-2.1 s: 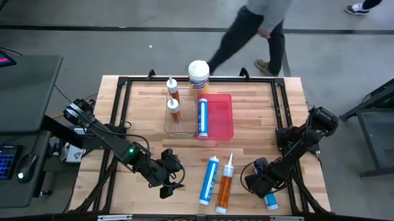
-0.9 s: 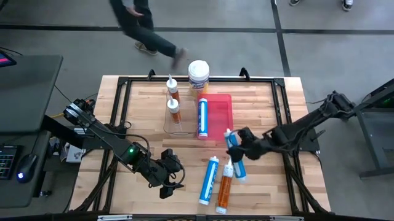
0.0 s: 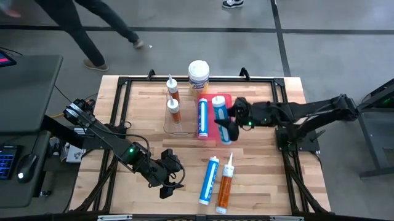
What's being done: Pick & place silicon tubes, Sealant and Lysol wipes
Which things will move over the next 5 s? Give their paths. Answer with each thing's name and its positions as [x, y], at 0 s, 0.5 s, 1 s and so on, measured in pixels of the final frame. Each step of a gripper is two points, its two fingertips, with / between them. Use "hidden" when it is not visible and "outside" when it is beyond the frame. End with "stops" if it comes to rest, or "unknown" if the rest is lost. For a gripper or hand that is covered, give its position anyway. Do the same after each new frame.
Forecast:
blue silicone tube: [222, 120] [215, 110] [214, 108] [214, 113] [214, 116] [213, 117] [211, 118] [208, 118] [211, 118] [214, 118] [219, 118]
robot's right gripper: [215, 120]/[218, 113] [207, 102]/[212, 98] [207, 104]/[213, 103] [206, 109]/[213, 108] [208, 109]/[215, 110] [206, 113]/[213, 113] [205, 113]/[213, 113] [204, 113]/[212, 113] [207, 112]/[214, 111] [213, 135]/[218, 128] [219, 165]/[222, 156]

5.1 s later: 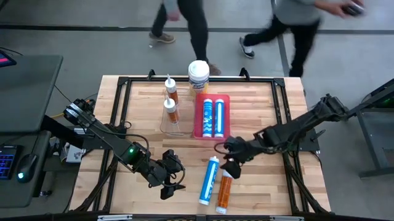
blue silicone tube: [209, 180] [209, 180] [209, 180] [209, 180] [208, 180] [209, 180] [215, 180] [220, 180] stops
orange sealant tube: [225, 186] [225, 186] [225, 186] [225, 186] [225, 186] [226, 186] [228, 187] [236, 188] [245, 189] [254, 191] [262, 192]
robot's right gripper: [221, 168]/[223, 159] [217, 176]/[223, 170] [208, 176]/[216, 173] [206, 175]/[216, 174] [207, 178]/[217, 178] [204, 177]/[214, 177] [211, 178]/[221, 177] stops

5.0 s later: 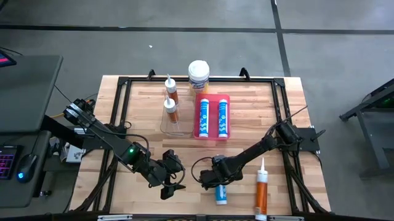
blue silicone tube: [220, 180] [220, 180] [220, 180] [218, 178] [215, 174] [217, 172] [223, 163] [232, 146] [234, 127] [236, 115] [228, 109]
orange sealant tube: [262, 192] [270, 193] stops
robot's right gripper: [214, 177]/[223, 175] [214, 177]/[222, 175] [214, 177]/[222, 175] [212, 178]/[220, 175] [208, 173]/[216, 170] [208, 171]/[215, 167] [214, 164]/[220, 158] [227, 145]/[233, 138] [228, 128]/[233, 120] [230, 115]/[236, 108] [221, 111]/[226, 107]

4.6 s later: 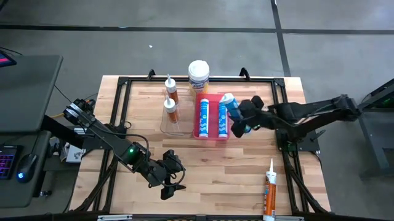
blue silicone tube: [236, 113] [226, 108] [225, 101] [218, 100] [214, 106] [215, 111] [215, 115] stops
robot's right gripper: [229, 115]/[234, 109] [220, 107]/[224, 104] [220, 100]/[225, 100] [209, 96]/[217, 95] [211, 105]/[219, 106] [211, 109]/[219, 109] [210, 112]/[217, 112] [208, 112]/[218, 112] [207, 112]/[216, 111] [212, 122]/[220, 117] [237, 153]/[241, 147]

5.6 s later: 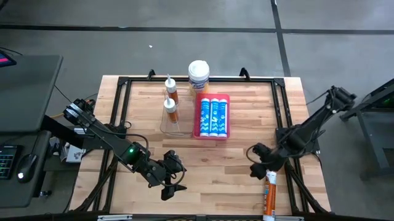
orange sealant tube: [270, 193] [270, 193] [270, 193] [270, 193] [270, 193] [270, 193] [270, 193] [268, 193] [259, 195] stops
robot's right gripper: [251, 176]/[257, 171] [253, 177]/[263, 173] [271, 179]/[283, 175] [268, 188]/[280, 184] [267, 189]/[279, 186] [266, 188]/[278, 186] [267, 188]/[279, 186] [259, 190]/[271, 188] [245, 186]/[256, 184] stops

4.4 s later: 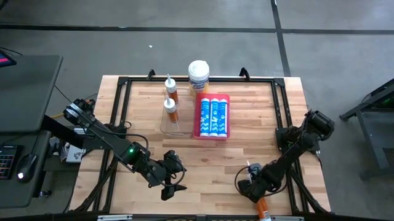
orange sealant tube: [258, 195] [259, 196] [259, 196] [249, 184] [241, 168] [234, 146] [224, 135] [219, 124] [213, 117] [206, 111] [201, 107]
robot's right gripper: [247, 187]/[257, 185] [249, 186]/[256, 183] [247, 186]/[254, 183] [237, 175]/[243, 171] [228, 166]/[233, 161] [225, 143]/[229, 136] [216, 135]/[219, 127] [211, 128]/[212, 119] [213, 116]/[215, 107] [208, 113]/[209, 104] [194, 106]/[196, 98]

